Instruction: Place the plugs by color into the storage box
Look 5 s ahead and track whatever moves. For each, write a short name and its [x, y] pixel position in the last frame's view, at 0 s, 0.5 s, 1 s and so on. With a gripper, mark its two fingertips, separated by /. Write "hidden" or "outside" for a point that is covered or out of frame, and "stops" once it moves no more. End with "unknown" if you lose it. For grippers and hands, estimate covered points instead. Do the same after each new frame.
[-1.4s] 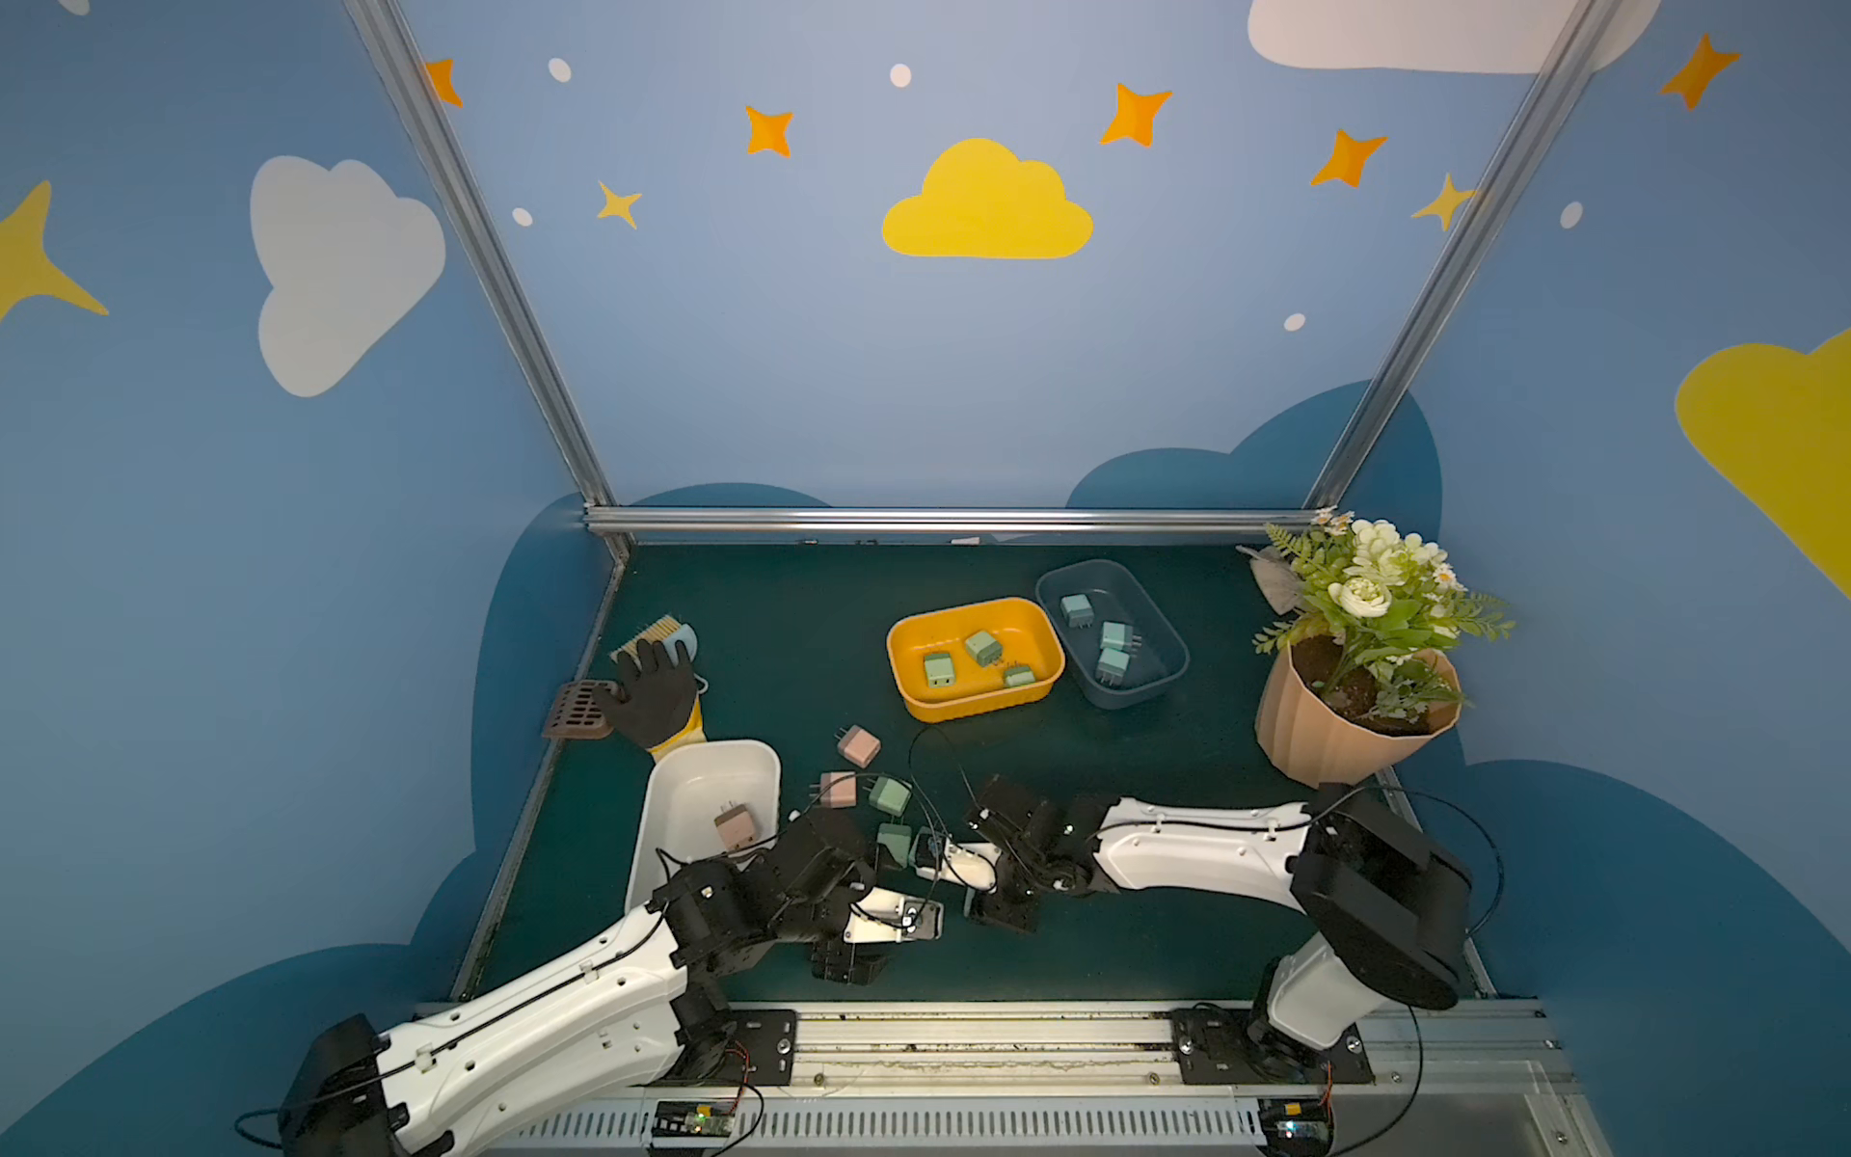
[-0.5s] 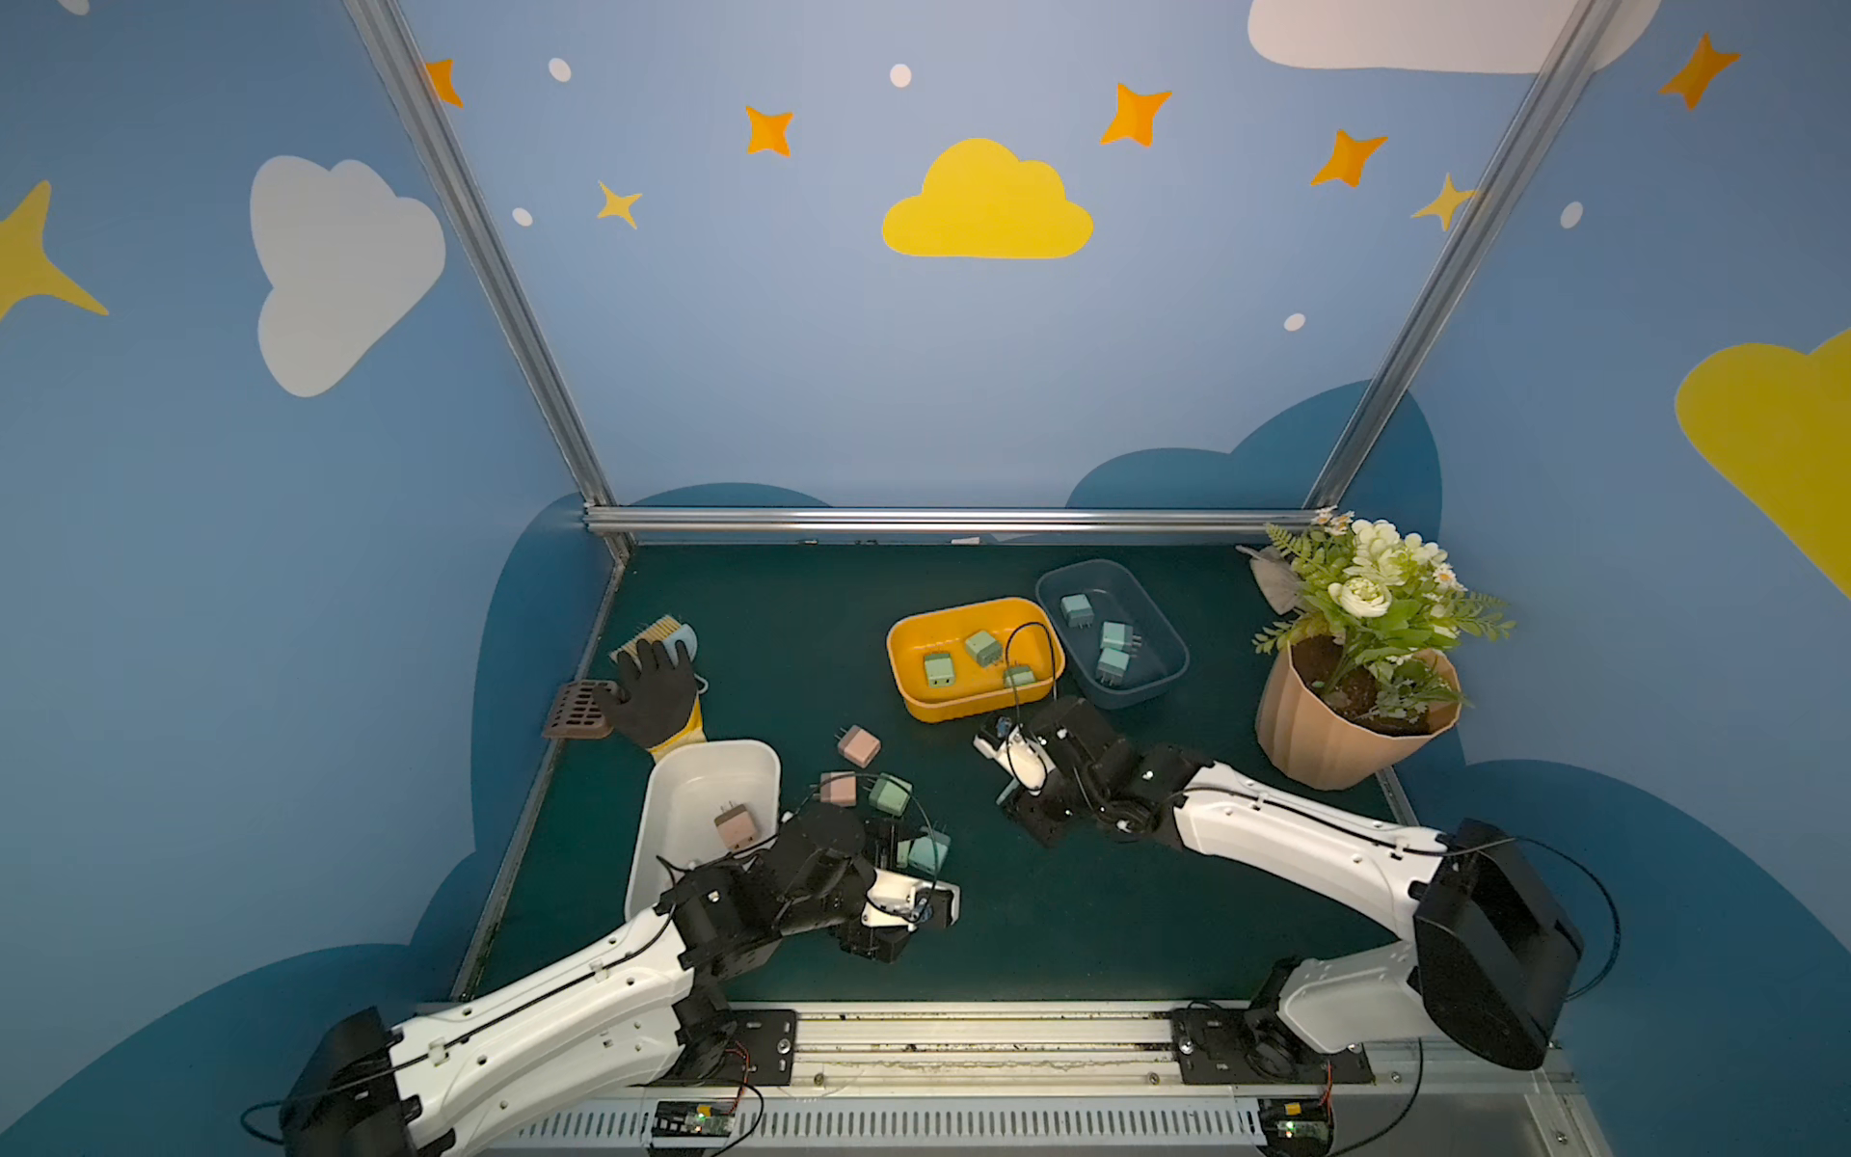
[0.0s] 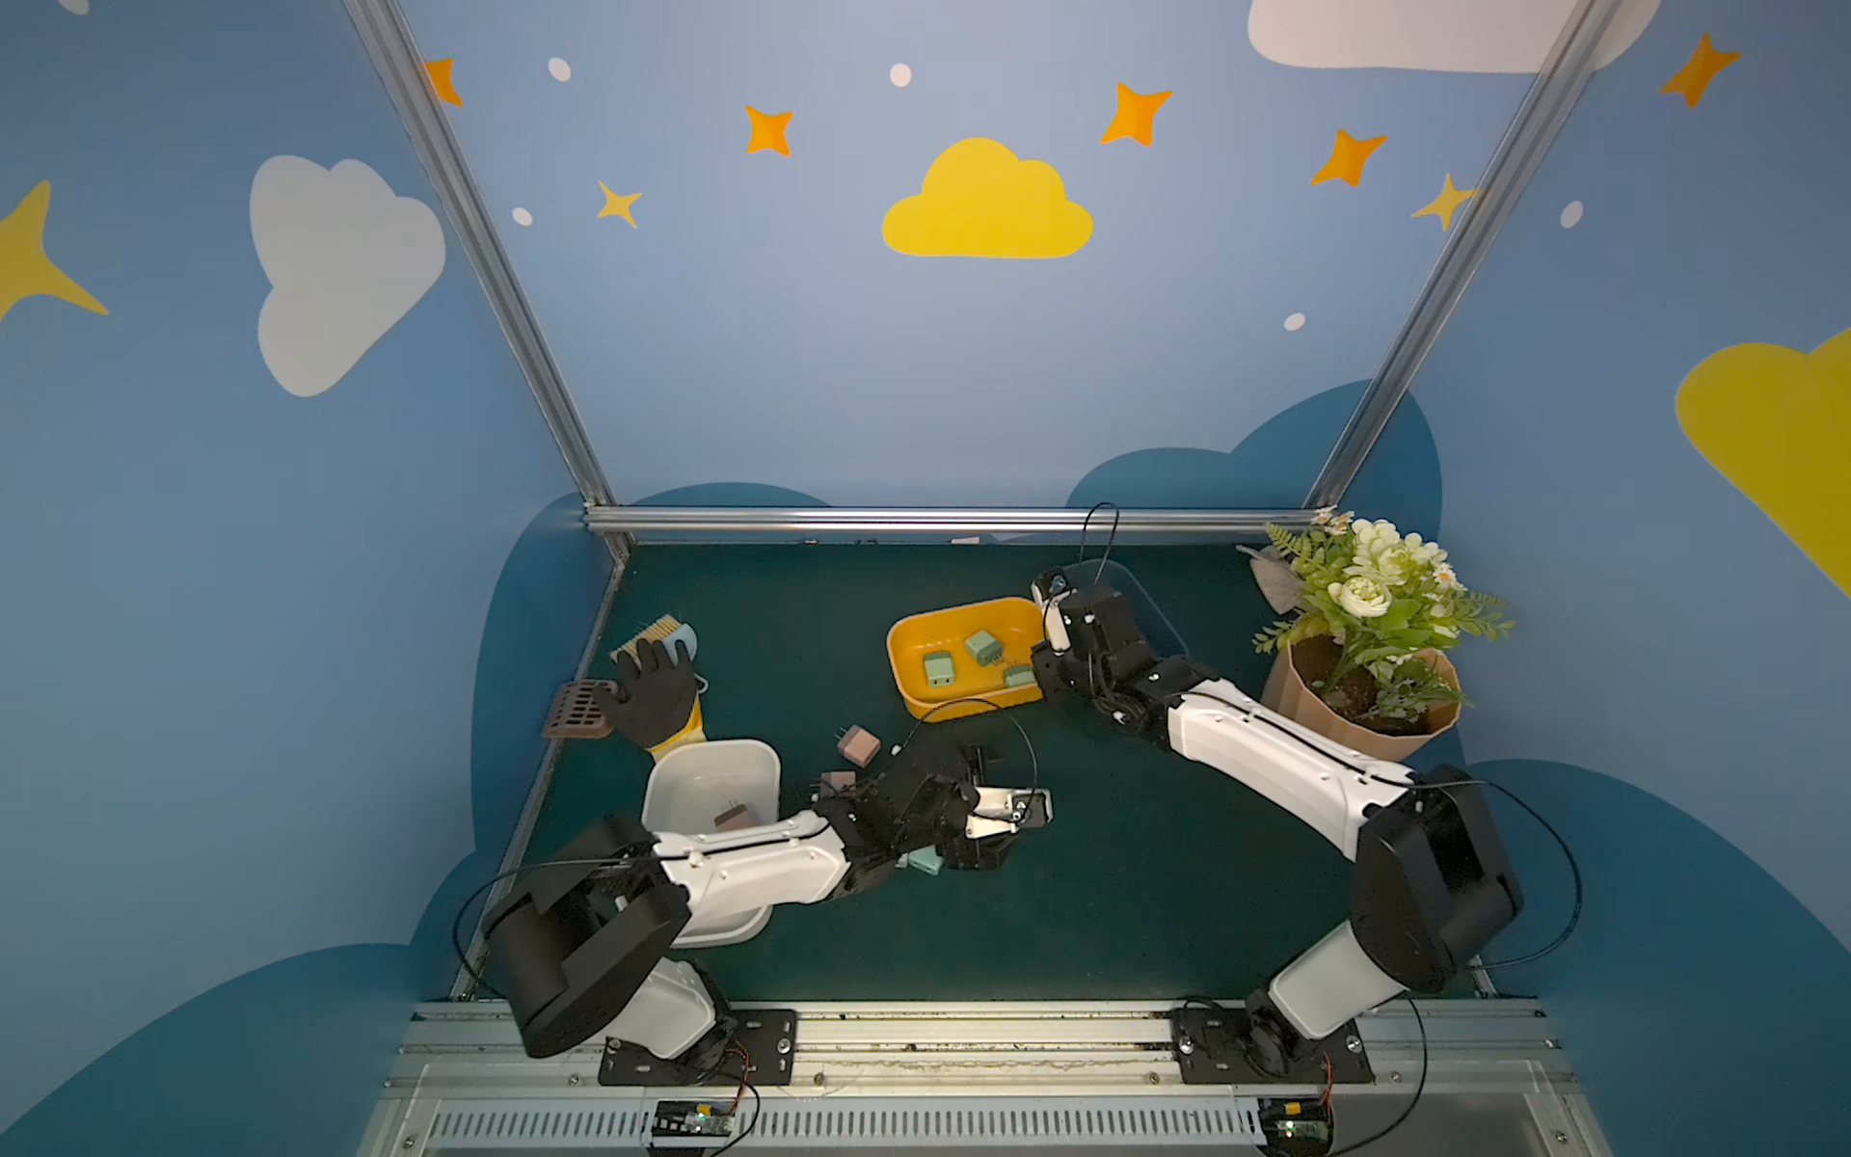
robot's left gripper: [1003, 759]/[1012, 833] [1033, 695]/[1060, 762] [1059, 678]/[1090, 739] [1051, 667]/[1086, 726] [1039, 679]/[1073, 737] [1034, 679]/[1069, 736] [1007, 664]/[1052, 712] [934, 699]/[983, 729] [888, 781]/[939, 802] [864, 810]/[915, 829] [840, 822]/[891, 840]
robot's right gripper: [1041, 652]/[1067, 641] [1115, 605]/[1142, 607] [1109, 620]/[1133, 624] [1095, 613]/[1118, 618] [1086, 622]/[1110, 627] [1079, 623]/[1112, 629] [1068, 604]/[1103, 608] [1005, 656]/[1041, 654] [953, 753]/[988, 745] [937, 837]/[982, 818] [913, 862]/[961, 829]

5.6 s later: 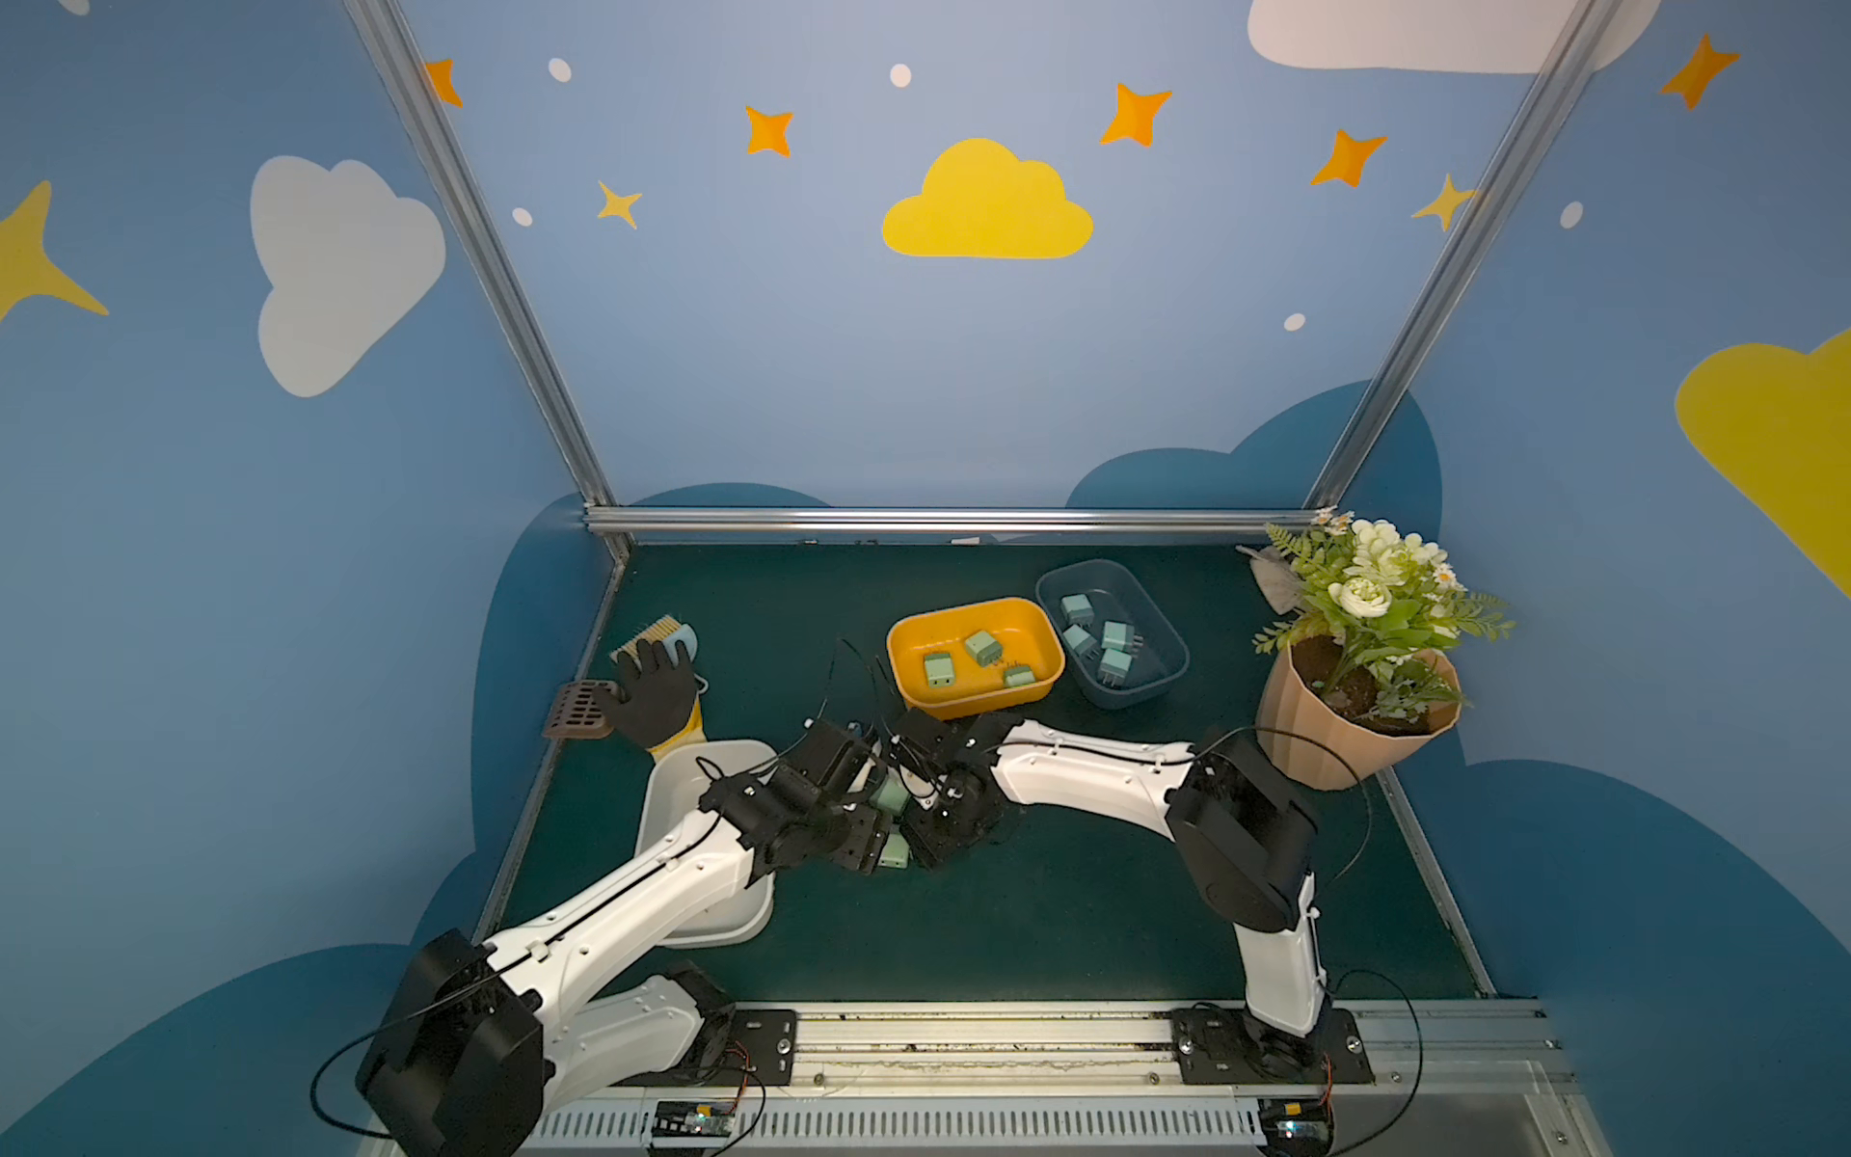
light blue plug: hidden hidden [963, 810] [980, 790] [1032, 714] hidden hidden [1108, 607] hidden hidden [1108, 607]
robot's left gripper: [832, 817]/[884, 838] [838, 821]/[888, 845] [854, 807]/[902, 835] [918, 757]/[958, 798] [949, 725]/[988, 765] [993, 678]/[1031, 720] [988, 713]/[1018, 767] [1005, 728]/[1031, 787] [1017, 739]/[1042, 801] [985, 740]/[1023, 794] [892, 803]/[941, 838]
robot's right gripper: [920, 862]/[955, 836] [931, 859]/[956, 841] [961, 832]/[987, 819] [985, 804]/[1012, 796] [1030, 724]/[1057, 726] [1091, 621]/[1117, 629] [1102, 594]/[1126, 606] [1090, 598]/[1132, 616] [1067, 603]/[1111, 618] [1039, 654]/[1085, 662] [974, 733]/[1021, 726]

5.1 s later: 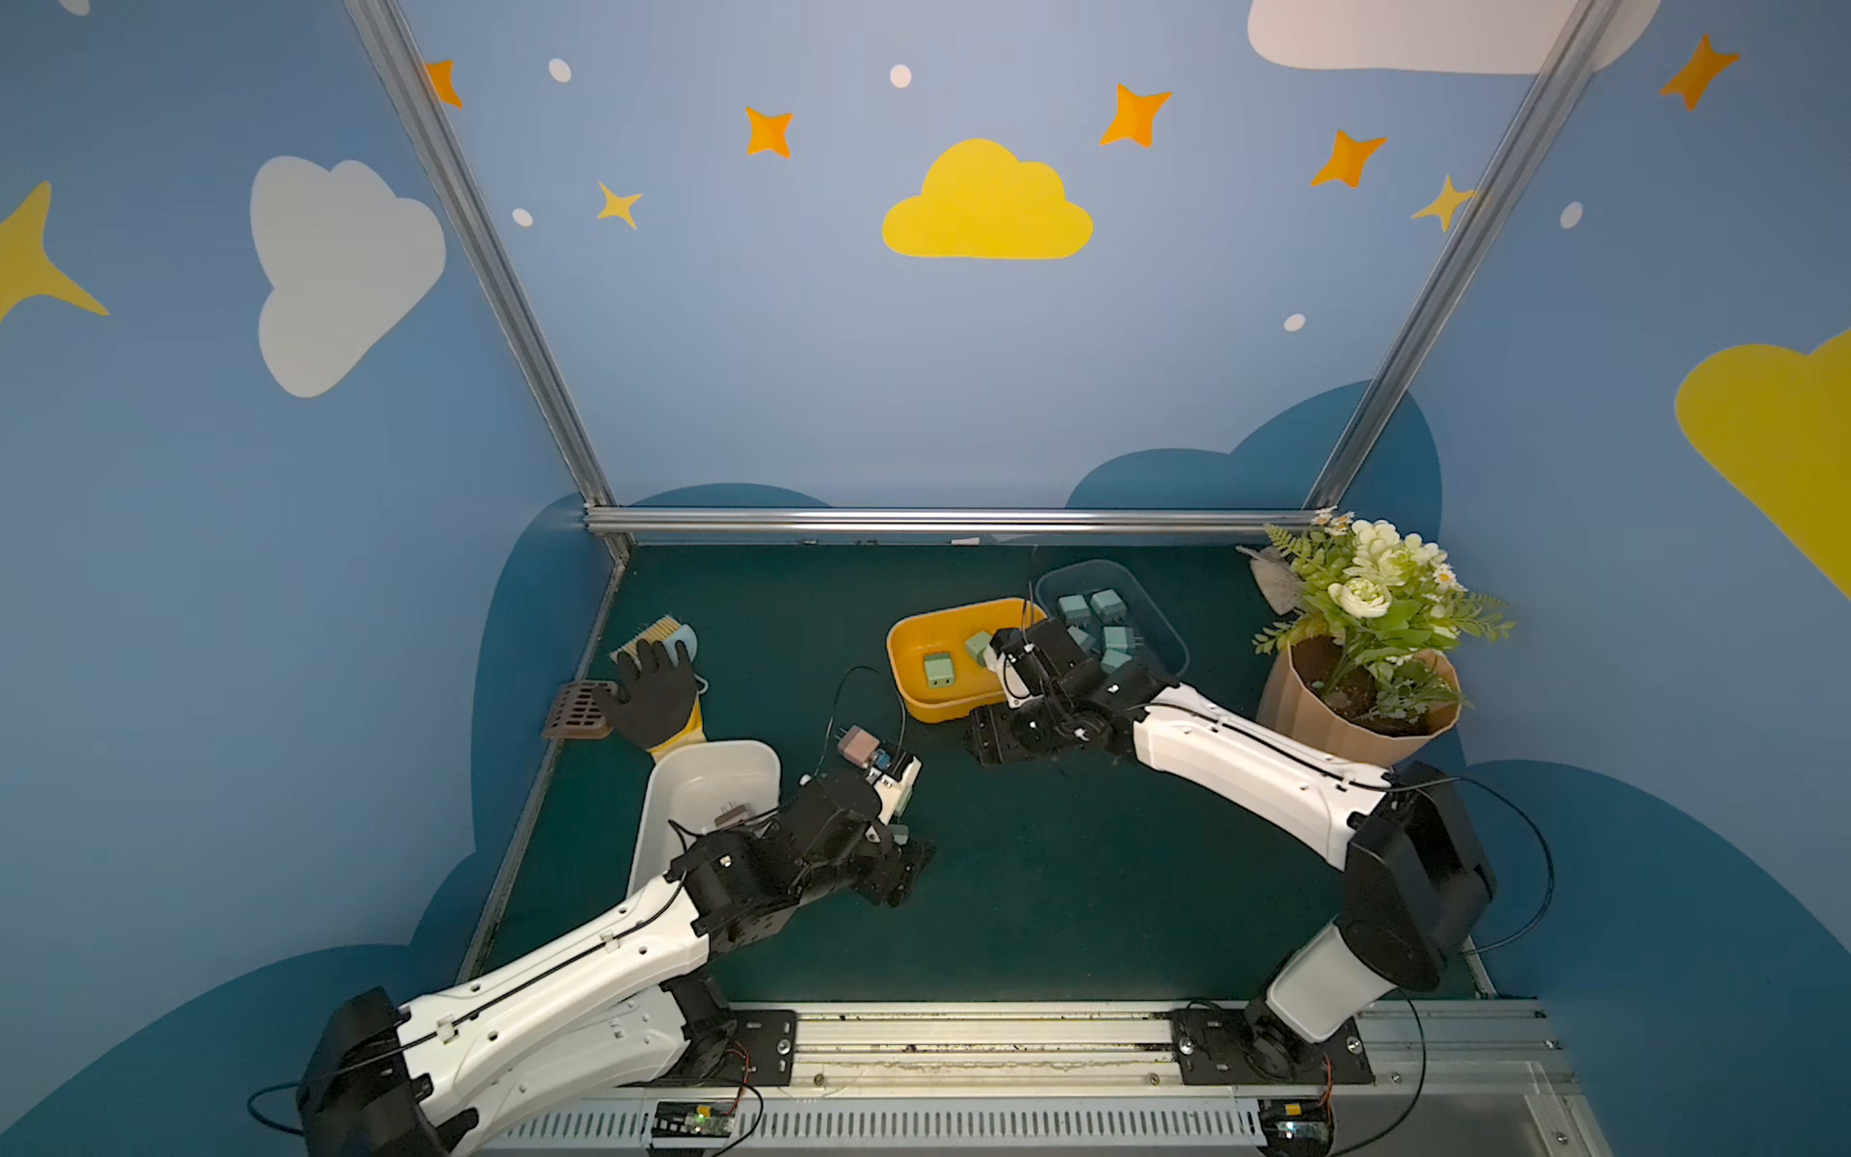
green plug: [891, 795] [891, 795] [891, 795] [891, 795] [901, 793] [914, 790] hidden hidden [934, 761] hidden hidden
robot's left gripper: [883, 814]/[932, 847] [856, 838]/[910, 858] [812, 846]/[869, 846] [802, 838]/[858, 839] [805, 822]/[861, 828] [805, 819]/[862, 828] [804, 822]/[862, 831] [806, 824]/[865, 833] [805, 808]/[864, 818] [848, 730]/[903, 740] [882, 697]/[933, 708]
robot's right gripper: [968, 741]/[1014, 732] [950, 775]/[993, 756] [921, 792]/[958, 764] [889, 790]/[923, 759] [874, 785]/[900, 762] [883, 788]/[909, 762] [895, 811]/[921, 775] [905, 807]/[919, 786] [934, 746]/[950, 728] [980, 661]/[1000, 648] [1022, 636]/[1044, 631]

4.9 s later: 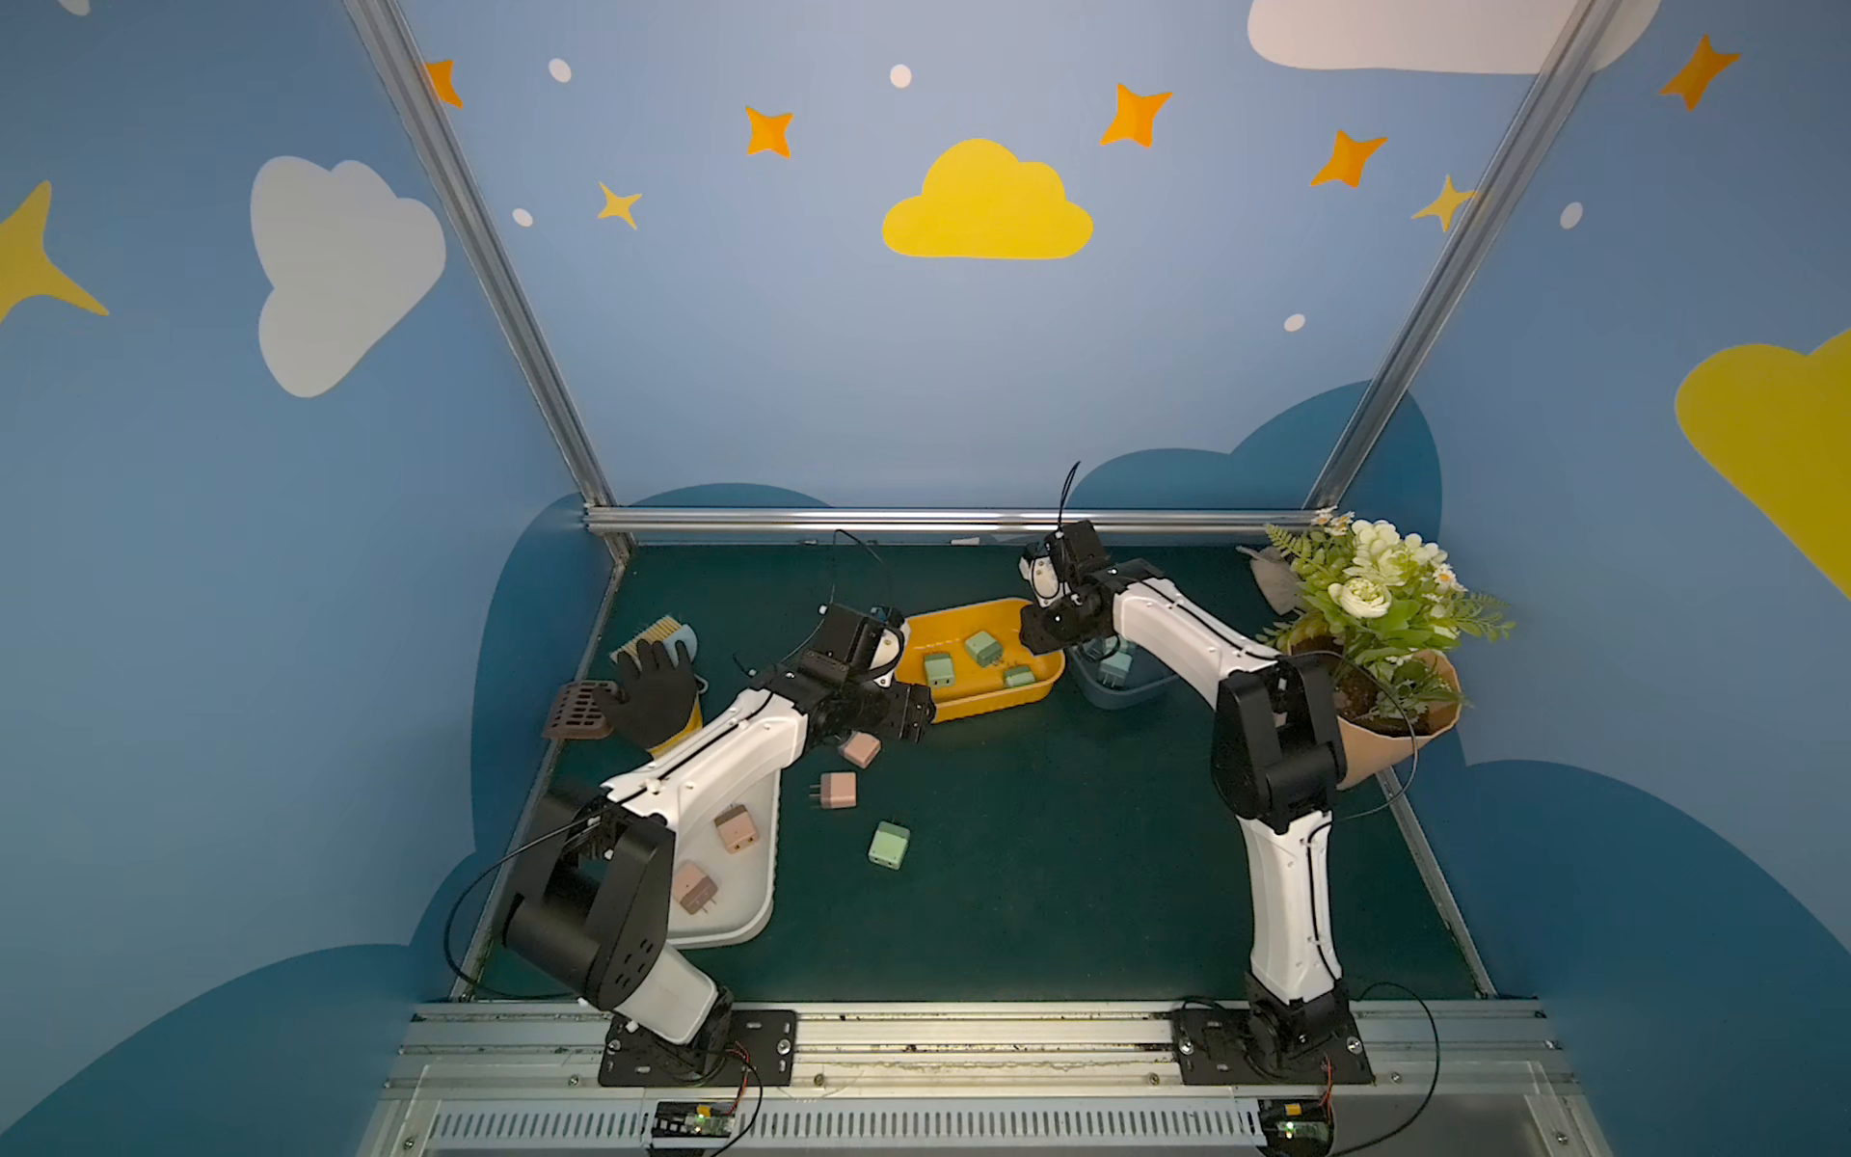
robot's left gripper: [878, 700]/[930, 711] [886, 698]/[936, 710] [887, 694]/[937, 706] [884, 697]/[934, 707] [849, 744]/[902, 749] [805, 811]/[860, 810] [789, 814]/[846, 811] [788, 820]/[846, 819] [791, 824]/[848, 824] [793, 837]/[849, 834] [795, 843]/[851, 840]
robot's right gripper: [1022, 639]/[1044, 633] [1016, 635]/[1042, 629] [1010, 634]/[1040, 627] [994, 623]/[1024, 617] [938, 671]/[966, 659] [880, 753]/[903, 735] [860, 835]/[884, 802] [865, 839]/[891, 805] stops

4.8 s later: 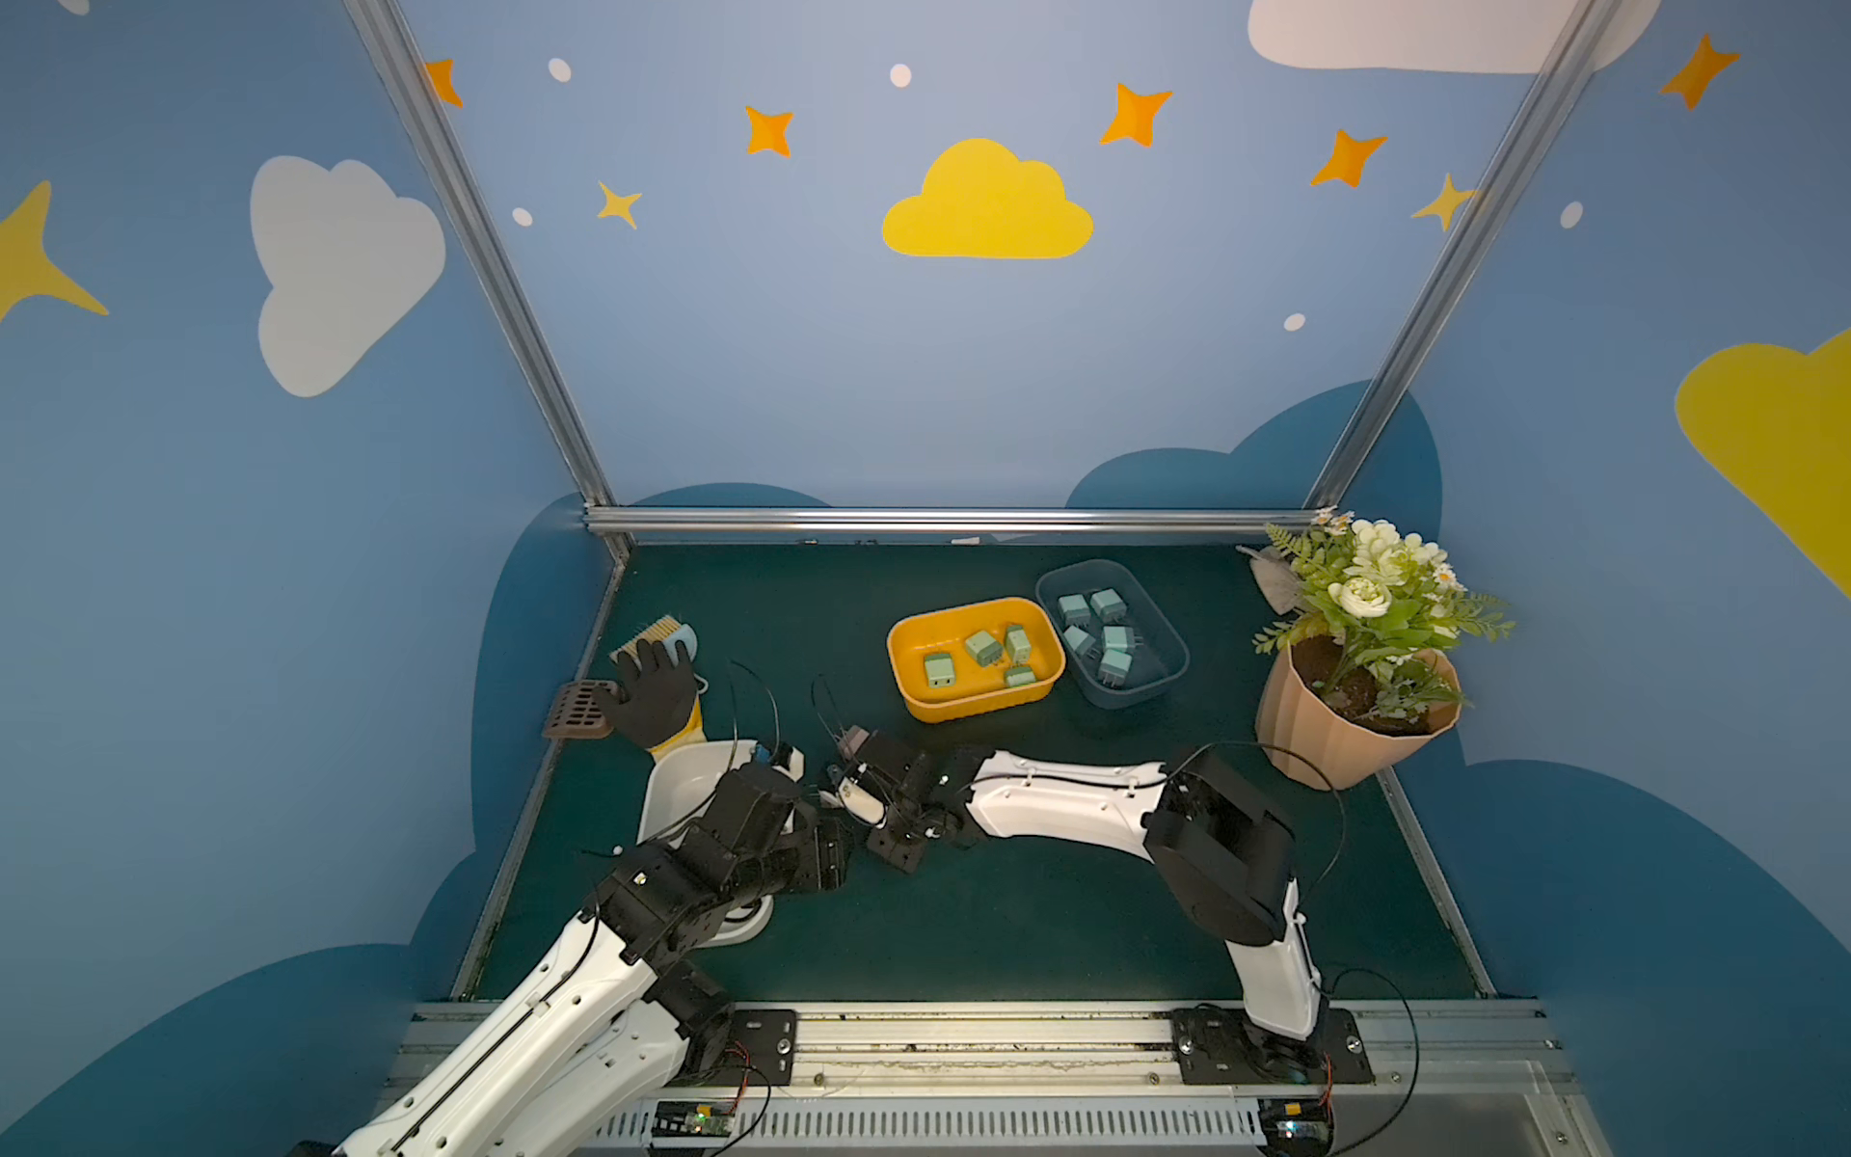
green plug: hidden hidden hidden [925, 761] hidden hidden [972, 651] [960, 659] [960, 659] hidden [960, 659]
robot's left gripper: [795, 843]/[851, 840] [795, 843]/[851, 842] [799, 834]/[855, 836] [824, 808]/[879, 813] [867, 764]/[920, 778] [920, 702]/[973, 716] [905, 696]/[958, 707] [887, 703]/[941, 715] [865, 741]/[918, 747] [835, 791]/[889, 789] [824, 814]/[880, 809]
robot's right gripper: [878, 845]/[892, 817] [885, 835]/[900, 807] [904, 793]/[922, 769] [929, 736]/[948, 715] [968, 685]/[990, 667] [996, 629]/[1019, 619] [955, 630]/[980, 622] [945, 635]/[974, 624] [931, 661]/[959, 645] [909, 730]/[934, 709] [918, 762]/[933, 747]

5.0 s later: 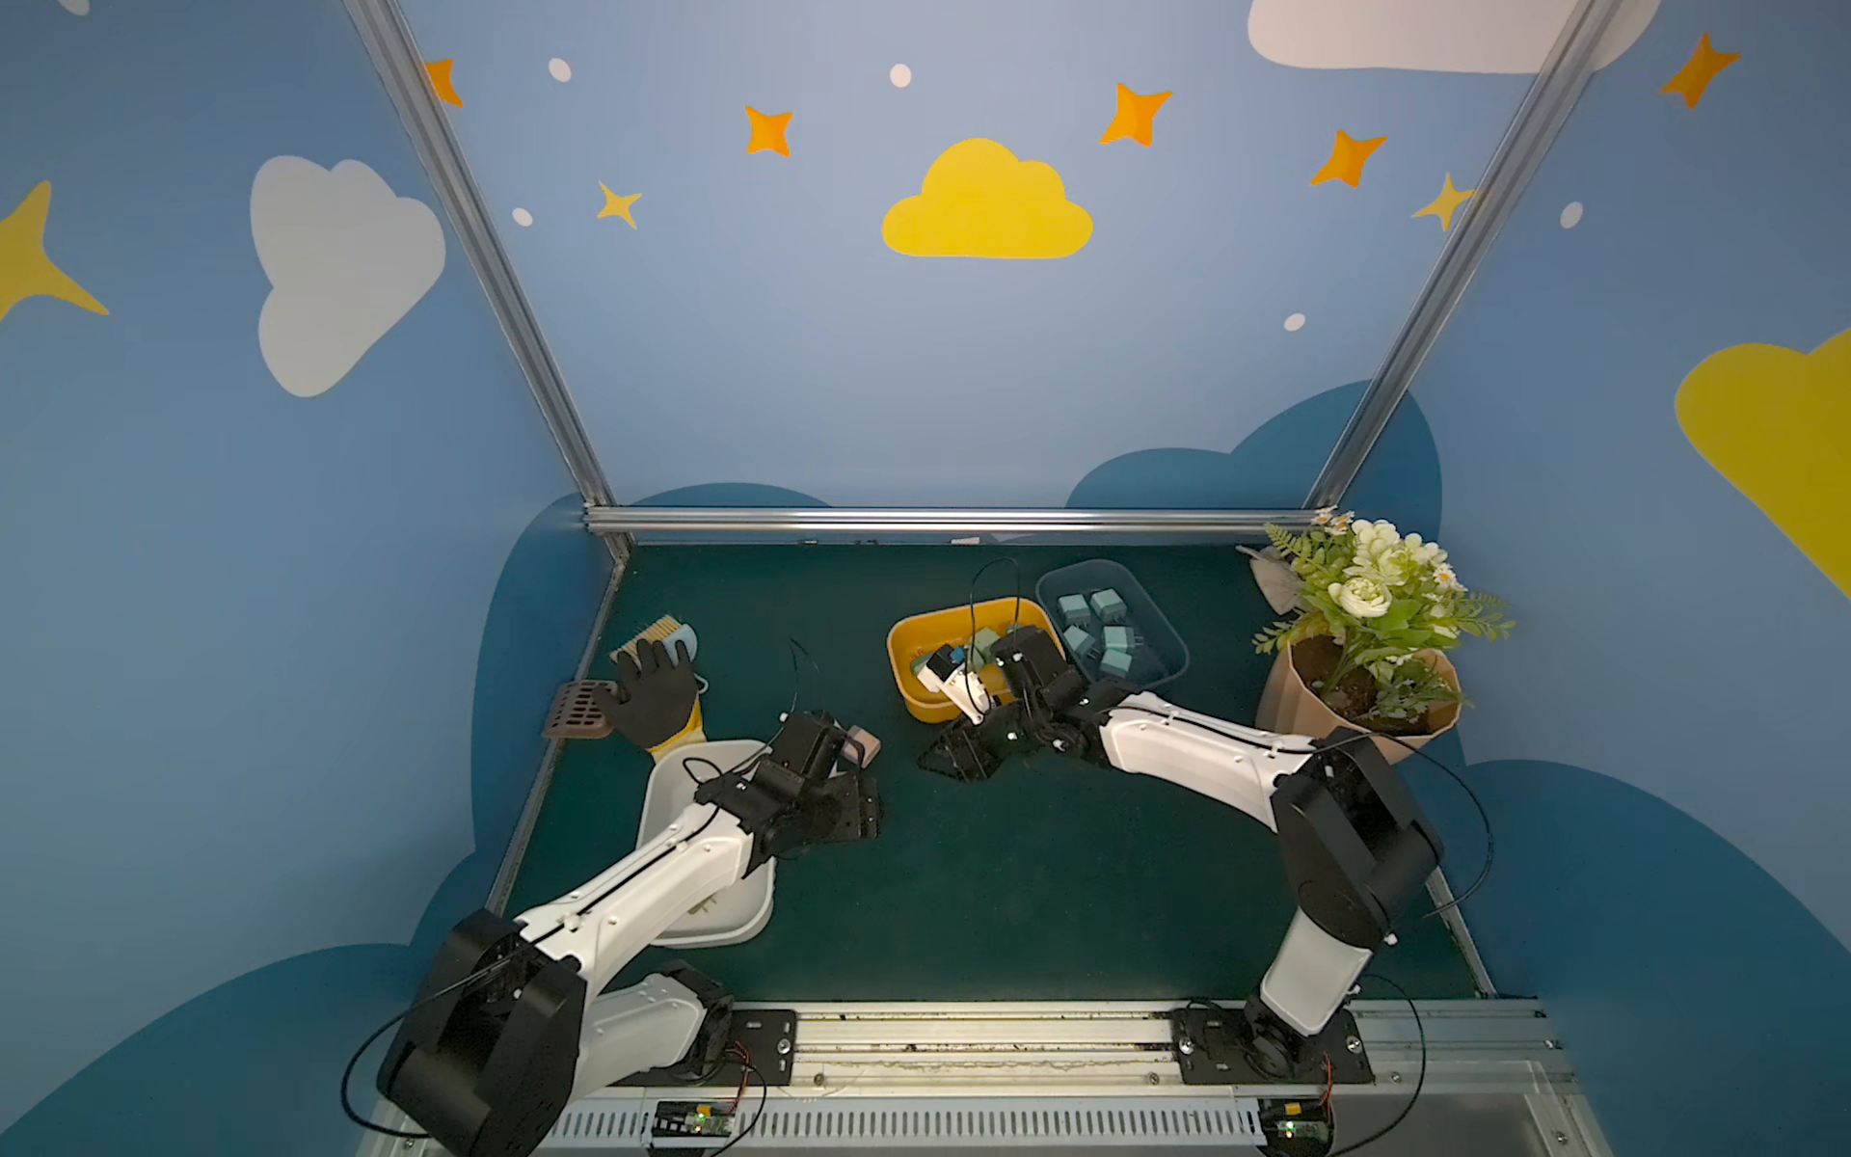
pink plug: hidden hidden [839, 790] [839, 790] [837, 788] hidden hidden hidden hidden [714, 795] hidden
robot's left gripper: [824, 814]/[880, 809] [821, 787]/[868, 785] [816, 785]/[856, 785] [818, 788]/[855, 791] [822, 788]/[857, 791] [797, 773]/[834, 771] [711, 793]/[749, 777] [678, 791]/[712, 770] [665, 795]/[715, 764] [665, 795]/[715, 765] [691, 773]/[745, 755]
robot's right gripper: [918, 762]/[933, 747] [921, 783]/[935, 769] [922, 783]/[936, 769] [923, 772]/[936, 758] [923, 770]/[935, 756] [910, 760]/[920, 745] [864, 793]/[872, 775] [838, 814]/[846, 797] [830, 818]/[839, 800] [831, 811]/[840, 796] [863, 774]/[873, 763]

